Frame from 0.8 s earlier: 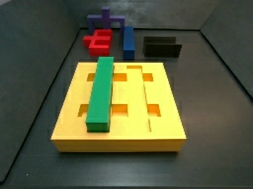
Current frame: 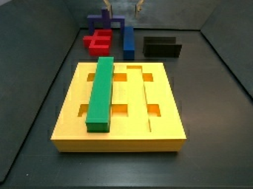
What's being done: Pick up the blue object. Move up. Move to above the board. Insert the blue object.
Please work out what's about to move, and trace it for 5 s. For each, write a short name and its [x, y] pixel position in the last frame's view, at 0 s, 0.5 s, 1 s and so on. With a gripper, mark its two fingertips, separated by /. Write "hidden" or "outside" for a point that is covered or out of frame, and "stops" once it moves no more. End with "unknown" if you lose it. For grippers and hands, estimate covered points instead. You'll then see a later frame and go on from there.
long blue rectangular block: [129, 42] [129, 42] [129, 42] [128, 42] [125, 42] [124, 42] [124, 42] [125, 39] hidden hidden hidden
robot gripper: [111, 19]/[137, 18] [112, 27]/[136, 27] [112, 35]/[136, 36] [115, 40]/[134, 40] [118, 42]/[131, 42] [118, 43]/[130, 43] [118, 43]/[130, 43] [119, 40]/[131, 40] outside outside outside

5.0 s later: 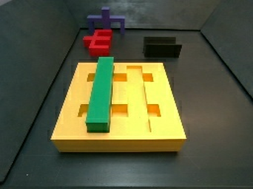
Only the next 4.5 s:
long blue rectangular block: hidden hidden hidden hidden [152, 47] [153, 69] [146, 86] [141, 92] [140, 94] [139, 95]
robot gripper: outside outside outside outside [135, 44]/[163, 44] [137, 66]/[163, 67] [132, 84]/[155, 84] [129, 90]/[150, 91] [127, 92]/[149, 93] [127, 94]/[148, 95]

